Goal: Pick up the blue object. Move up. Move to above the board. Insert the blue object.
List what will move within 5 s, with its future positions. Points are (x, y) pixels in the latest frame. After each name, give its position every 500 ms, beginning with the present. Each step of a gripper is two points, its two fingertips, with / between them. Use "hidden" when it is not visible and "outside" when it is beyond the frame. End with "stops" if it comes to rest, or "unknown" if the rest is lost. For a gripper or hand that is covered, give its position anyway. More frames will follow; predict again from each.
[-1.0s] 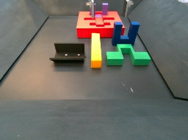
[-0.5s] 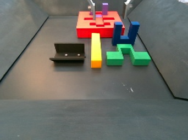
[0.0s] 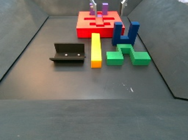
blue U-shaped block: (125, 34) (125, 34) (125, 34) (125, 34) (125, 34) (127, 33) (126, 31) (124, 29) (123, 26) hidden hidden
gripper: (96, 16)/(119, 15) (103, 18)/(124, 17) (105, 21)/(125, 19) (105, 26)/(124, 24) (108, 30)/(127, 29) (113, 29)/(122, 29) (112, 27)/(120, 27) (110, 24)/(119, 24) (110, 20)/(118, 20) outside outside

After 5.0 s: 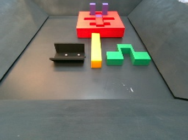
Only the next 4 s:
blue U-shaped block: hidden hidden hidden (99, 1) (99, 9) (100, 13) (100, 13) (100, 17) (100, 23)
gripper: outside outside outside outside (87, 3)/(95, 4) (87, 8)/(95, 8) (87, 9)/(95, 9) (89, 10)/(97, 10) (88, 18)/(95, 18)

